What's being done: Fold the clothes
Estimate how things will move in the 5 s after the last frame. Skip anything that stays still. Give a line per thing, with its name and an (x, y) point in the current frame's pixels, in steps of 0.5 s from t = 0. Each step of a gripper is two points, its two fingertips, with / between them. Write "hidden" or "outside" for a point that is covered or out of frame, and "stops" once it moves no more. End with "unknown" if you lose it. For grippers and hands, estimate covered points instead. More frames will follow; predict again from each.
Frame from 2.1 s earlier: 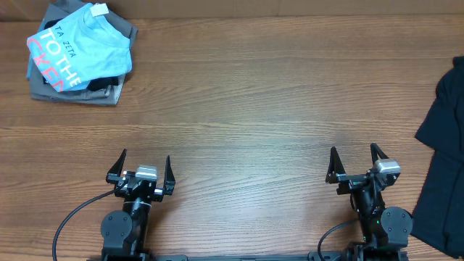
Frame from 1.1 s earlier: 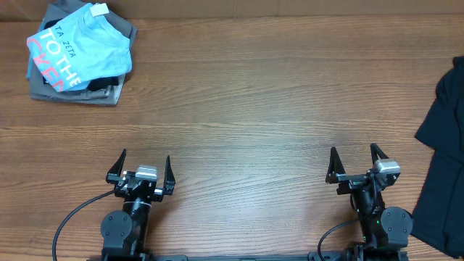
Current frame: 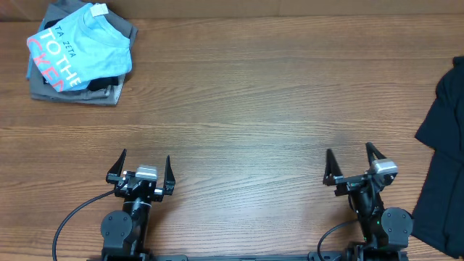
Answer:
black t-shirt: (446, 163) (446, 163) (446, 163) (446, 163) (446, 163) (446, 163) (446, 163) (446, 163) (446, 163) (420, 155) (355, 133)
robot's right gripper: (327, 151)/(364, 144) (290, 200)/(309, 164) (300, 189)/(322, 154) (328, 126)/(364, 109) (348, 76)/(386, 78) (400, 70)/(439, 81) (409, 94)/(440, 112) (414, 117)/(443, 136) (425, 125)/(431, 129) (417, 125)/(417, 125) (300, 100)/(300, 100)

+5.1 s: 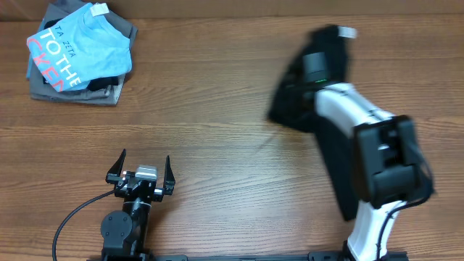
black t-shirt: (342, 129) (265, 127) (245, 141) (244, 149) stops
robot's left gripper: (126, 151)/(166, 157) (126, 151)/(166, 157) (126, 151)/(166, 157) (126, 151)/(166, 157) (126, 151)/(166, 157) (126, 151)/(167, 156) (171, 151)/(204, 177) (155, 143)/(193, 164) (157, 133)/(192, 143) (174, 156)/(204, 148) (176, 187)/(210, 176)
robot's right gripper: (272, 104)/(272, 104) (205, 151)/(205, 151) (187, 182)/(191, 181) (210, 144)/(245, 143) (290, 114)/(326, 126) (320, 120)/(353, 138) (318, 126)/(350, 144) (313, 123)/(345, 142) (310, 124)/(341, 143) (305, 122)/(335, 142) (306, 122)/(336, 141)

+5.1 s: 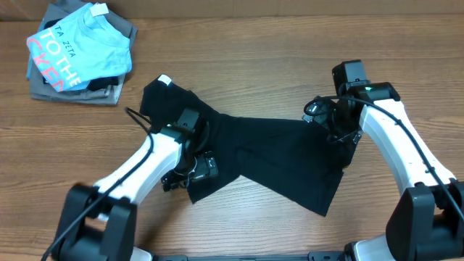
robot's left gripper: (178, 186)/(210, 175) (191, 188)/(202, 184) (197, 185)/(198, 185) (199, 183)/(199, 183) (199, 183)/(199, 183) (198, 183)/(199, 183) (199, 183)/(199, 183) (193, 191)/(193, 191) (189, 169)/(189, 169) (187, 167)/(187, 167) (186, 164)/(186, 164)
robot's right gripper: (308, 122)/(338, 141) (330, 120)/(357, 143) (340, 129)/(366, 153) (325, 157)/(353, 176) (323, 172)/(343, 184) (327, 176)/(341, 184) (328, 175)/(339, 181) (335, 179)/(335, 179) (342, 164)/(342, 164) (338, 161)/(348, 168) (329, 144)/(356, 161)

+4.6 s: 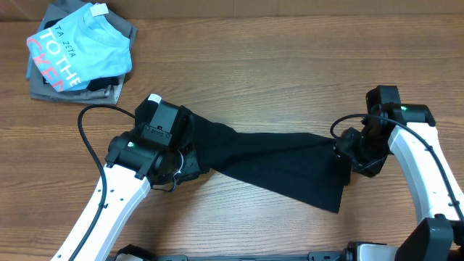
black t-shirt: (242, 154) (242, 154) (242, 154) (255, 159) (257, 160) (254, 160) (254, 160) (254, 160) (254, 160) (256, 159) (265, 154)
robot's left gripper: (187, 167)/(187, 166) (186, 163)/(186, 163) (183, 160)/(184, 160) (173, 155)/(173, 154) (169, 167)/(169, 167) (167, 174)/(167, 174) (166, 175)/(167, 175) (167, 174)/(167, 174) (167, 174)/(167, 174) (167, 172)/(167, 172) (168, 139)/(168, 139)
robot's right gripper: (333, 157)/(353, 170) (328, 145)/(354, 162) (315, 138)/(337, 155) (289, 133)/(309, 152) (292, 132)/(309, 149) (299, 120)/(318, 135) (313, 119)/(333, 134) (314, 120)/(333, 134) (307, 123)/(325, 134) (316, 129)/(316, 129) (324, 116)/(324, 116)

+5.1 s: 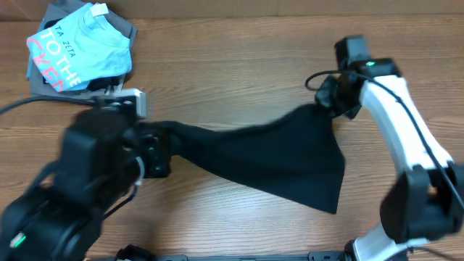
black t-shirt: (267, 153) (222, 155) (243, 157) (257, 127) (262, 116) (262, 123) stops
robot's left gripper: (165, 133)/(165, 133) (112, 141)/(112, 141) (79, 148)/(80, 148) (148, 7)/(149, 7) (171, 19)/(206, 14) (136, 43)/(180, 38) (102, 100)/(155, 89) (110, 167)/(158, 156) (144, 204)/(183, 193) (162, 212)/(195, 201) (171, 210)/(191, 203)
robot's right gripper: (327, 107)/(327, 107) (375, 83)/(375, 83) (446, 94)/(446, 94) (414, 28)/(414, 28) (364, 35)/(392, 58) (377, 43)/(411, 70) (394, 78)/(433, 112) (380, 122)/(417, 153) (346, 148)/(378, 174) (328, 161)/(356, 186) (330, 161)/(358, 186)

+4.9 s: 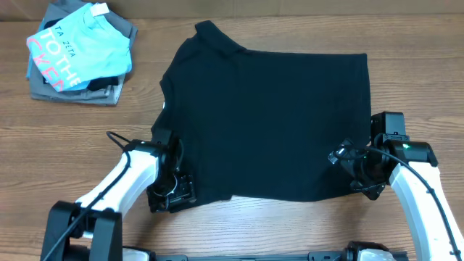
black t-shirt: (262, 123) (262, 123) (262, 123) (262, 123) (262, 123) (262, 119) (262, 114) (262, 108) stops
robot's left gripper: (170, 210)/(193, 202) (181, 207)/(181, 207) (181, 207)/(181, 207) (181, 207)/(181, 207) (181, 208)/(181, 208) (180, 216)/(180, 216) (177, 204)/(177, 204) (174, 153)/(174, 153) (176, 128)/(176, 128) (178, 119)/(184, 117) (162, 122)/(196, 114)
robot's right gripper: (330, 161)/(357, 186) (330, 171)/(355, 198) (335, 178)/(355, 203) (348, 180)/(364, 205) (347, 189)/(353, 198) (351, 200)/(351, 200) (360, 193)/(360, 193) (368, 159)/(368, 159) (363, 142)/(363, 142) (357, 126)/(359, 130) (346, 115)/(363, 145)

